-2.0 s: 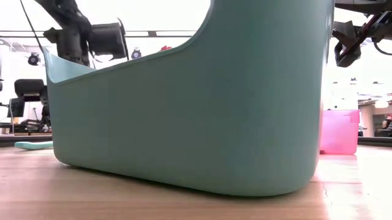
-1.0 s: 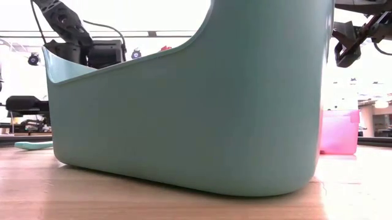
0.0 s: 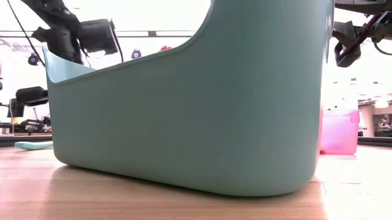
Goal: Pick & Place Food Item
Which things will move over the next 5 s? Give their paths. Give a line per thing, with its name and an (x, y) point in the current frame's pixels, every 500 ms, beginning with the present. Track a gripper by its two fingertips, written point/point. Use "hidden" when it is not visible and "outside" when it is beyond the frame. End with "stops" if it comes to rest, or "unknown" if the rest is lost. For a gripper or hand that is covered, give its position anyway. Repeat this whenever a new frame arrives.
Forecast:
robot's left gripper: (100, 125)/(100, 125) (119, 86)/(119, 86) (154, 52)/(154, 52) (190, 40)/(190, 40) (242, 40)/(242, 40) (278, 70)/(278, 70) (279, 89)/(279, 88) (276, 93)/(283, 82) (269, 65)/(278, 50) (187, 57)/(199, 49) (107, 75)/(124, 74)

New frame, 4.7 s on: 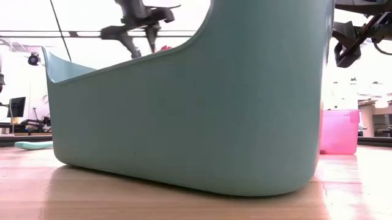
robot's left gripper: (146, 61)/(161, 57) (89, 93)/(107, 92) (67, 129)/(86, 129) (66, 142)/(84, 141) (71, 145)/(77, 144) (74, 144)/(77, 144) (78, 134)/(80, 134) (116, 86)/(119, 86) (179, 41)/(180, 39) (226, 40)/(226, 37) (270, 58)/(272, 56)

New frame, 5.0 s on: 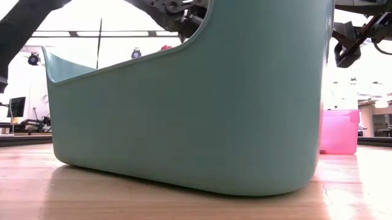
robot's left gripper: (268, 58)/(270, 55) (278, 85)/(280, 83) (280, 102)/(282, 99) (275, 106)/(286, 95) (275, 104)/(288, 89) (271, 81)/(282, 65) (233, 72)/(244, 59) (178, 83)/(193, 78) (170, 93)/(180, 90) (161, 120)/(169, 118) (168, 120)/(177, 117)
robot's right gripper: (327, 8)/(318, 24) (327, 10)/(318, 25) (327, 11)/(318, 26) (327, 11)/(318, 26) (327, 11)/(318, 26) (327, 10)/(318, 26) (322, 15)/(315, 30) (318, 21)/(313, 35) stops

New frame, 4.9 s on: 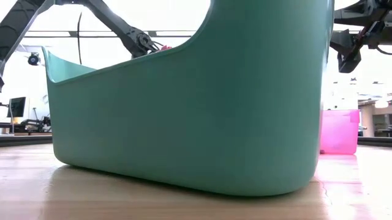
robot's left gripper: (167, 120)/(176, 117) (172, 117)/(181, 113) (171, 119)/(178, 116) (169, 120)/(175, 117) (173, 131)/(178, 127) (164, 138)/(169, 134) (169, 142)/(174, 138) (167, 143)/(171, 140) (165, 143)/(168, 141) stops

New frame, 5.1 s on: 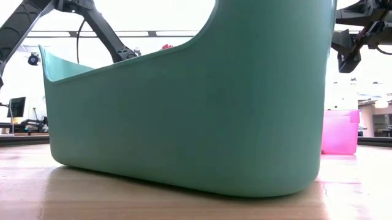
robot's left gripper: (166, 142)/(166, 142) (166, 136)/(167, 135) (180, 106)/(180, 105) (194, 79)/(194, 78) (215, 53)/(215, 52) (224, 41)/(225, 41) (246, 54)/(246, 53) (270, 74)/(270, 73) (268, 94)/(269, 93) (264, 104)/(271, 95) (264, 104)/(276, 88)

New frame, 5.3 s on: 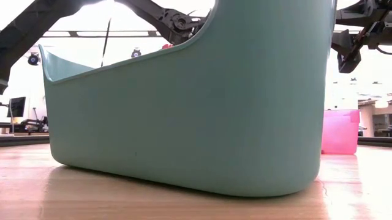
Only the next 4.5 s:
robot's left gripper: (269, 85)/(280, 68) (263, 40)/(265, 35) (233, 17)/(233, 16) (181, 10)/(181, 10) (132, 17)/(132, 17) (110, 29)/(110, 29) (115, 55)/(115, 55) (114, 70)/(114, 70) stops

